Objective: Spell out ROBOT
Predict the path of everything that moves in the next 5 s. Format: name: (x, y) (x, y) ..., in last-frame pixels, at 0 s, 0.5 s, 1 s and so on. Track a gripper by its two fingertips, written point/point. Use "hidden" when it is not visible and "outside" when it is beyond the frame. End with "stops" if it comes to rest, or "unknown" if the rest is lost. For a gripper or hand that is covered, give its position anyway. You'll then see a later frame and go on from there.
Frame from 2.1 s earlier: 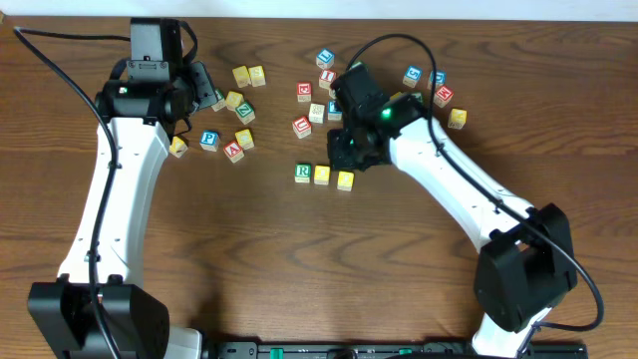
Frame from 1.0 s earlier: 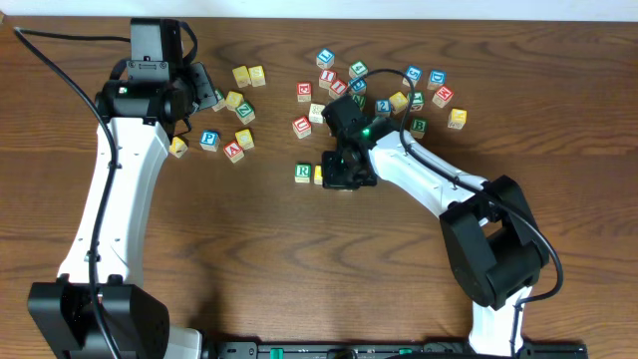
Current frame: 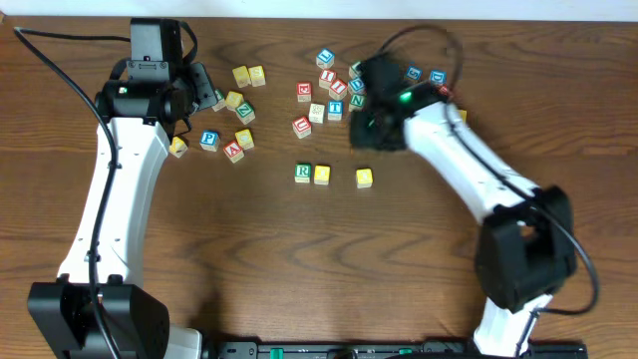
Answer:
green B block: hidden (418, 128) (418, 128) (418, 128) (422, 130) (424, 122) hidden hidden (341, 175) (342, 180) (343, 183)
robot's right gripper: (356, 135)/(374, 137) (405, 118)/(430, 123) (413, 114)/(440, 120) (412, 121)/(434, 124) (417, 125)/(427, 126) (419, 116)/(428, 117) (346, 134)/(356, 134) (340, 157)/(350, 156) (338, 170)/(348, 170) (334, 169)/(350, 169) (330, 155)/(345, 154)

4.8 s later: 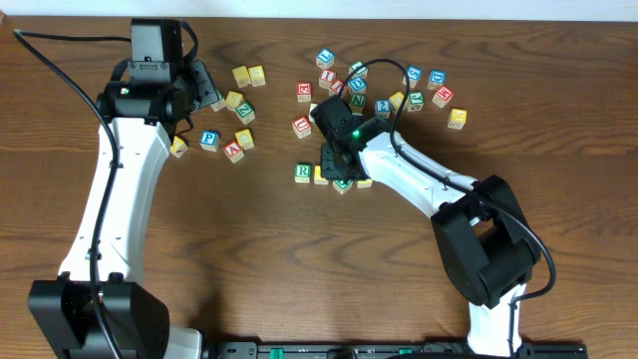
robot's left gripper: (179, 91)/(202, 82) (179, 91)/(202, 82) (179, 91)/(202, 82) (179, 91)/(202, 82) (179, 91)/(202, 83) (179, 92)/(202, 83) (179, 92)/(202, 83) (179, 92)/(202, 84) (179, 92)/(202, 84) (179, 90)/(202, 81) (193, 97)/(216, 90)
robot's right gripper: (333, 166)/(348, 166) (348, 154)/(356, 154) (349, 176)/(349, 176) (348, 187)/(348, 187) (348, 184)/(348, 184) (339, 171)/(339, 171) (345, 155)/(345, 155) (413, 102)/(416, 102) (470, 98)/(491, 105) (422, 95)/(443, 100) (400, 91)/(422, 95)

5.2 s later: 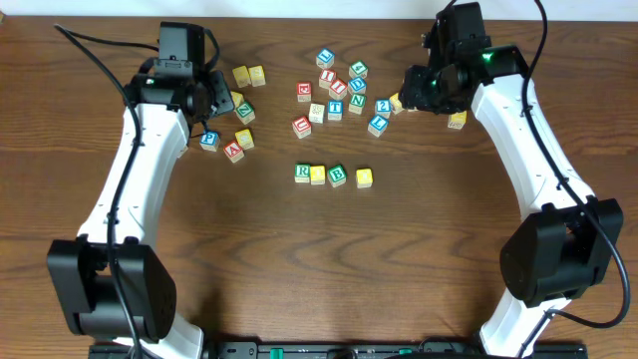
blue T block: (335, 111) (335, 111) (335, 111) (335, 111) (335, 111) (335, 111) (335, 113) (335, 113) hidden hidden (366, 122)
robot's right gripper: (402, 95)/(425, 98) (394, 92)/(416, 94) (361, 77)/(382, 78) (326, 101)/(346, 101) (329, 98)/(349, 98) (328, 102)/(345, 102) (332, 106)/(344, 106) (331, 107)/(346, 107) (333, 110)/(345, 110) (338, 108)/(347, 109) (369, 125)/(382, 125)

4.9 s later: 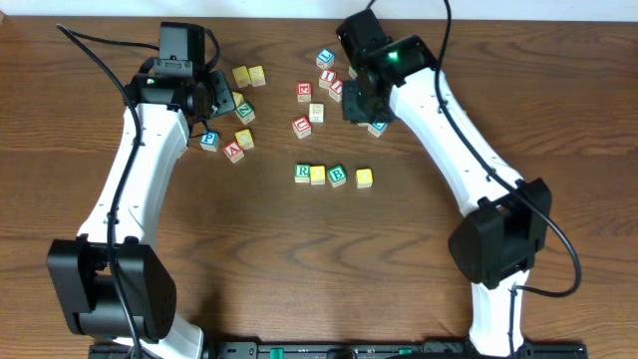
green R block: (303, 173) (303, 173) (303, 173) (303, 173) (303, 173) (303, 173) (303, 173) (303, 173) (307, 173) (313, 173) (316, 174)
blue T block: (364, 116) (377, 146) (385, 168) (386, 171) (386, 171) (386, 171) (386, 171) (386, 171) (382, 172) (378, 173) (375, 174)
robot's left gripper: (199, 103)/(222, 96) (199, 103)/(222, 96) (199, 103)/(222, 96) (200, 103)/(221, 97) (229, 122)/(234, 121) (266, 147)/(267, 147) (280, 158)/(282, 158) (288, 168)/(289, 168) (297, 171)/(298, 171) (304, 170)/(305, 170) (306, 172)/(307, 171)
robot's right gripper: (360, 114)/(373, 113) (377, 152)/(388, 151) (379, 166)/(391, 165) (381, 176)/(396, 175) (405, 149)/(417, 149) (410, 160)/(410, 160) (402, 170)/(402, 170) (400, 170)/(400, 170) (390, 175)/(391, 175) (386, 177)/(387, 177) (385, 178)/(385, 178)

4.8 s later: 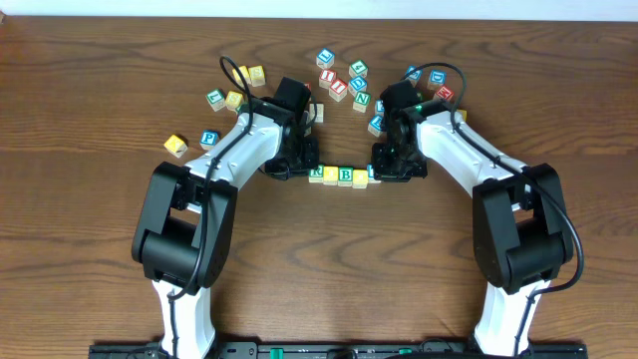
robot's left gripper: (305, 171)/(307, 171) (305, 171)/(307, 171) (279, 148)/(280, 148) (247, 123)/(248, 123) stops
robot's right gripper: (384, 178)/(385, 178) (390, 177)/(391, 177) (389, 161)/(389, 161) (353, 192)/(353, 192) (359, 194)/(359, 194) (360, 188)/(360, 188) (362, 186)/(362, 186) (364, 160)/(364, 160) (372, 140)/(372, 140) (364, 157)/(364, 157) (365, 158)/(365, 158)

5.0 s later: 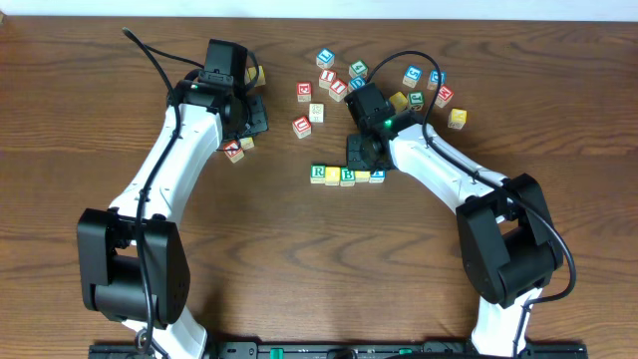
robot's left gripper: (247, 123)/(249, 123) (247, 123)/(249, 123) (247, 123)/(249, 123) (246, 121)/(248, 121) (175, 79)/(219, 67) (168, 82)/(222, 68) stops
robot's right gripper: (365, 158)/(365, 158) (365, 159)/(365, 159) (364, 160)/(364, 160) (365, 158)/(365, 158) (421, 87)/(474, 96) (474, 93)/(536, 107) (478, 105)/(543, 115) (500, 130)/(564, 140) (490, 187)/(546, 195) (474, 199)/(525, 207) (474, 199)/(525, 207)

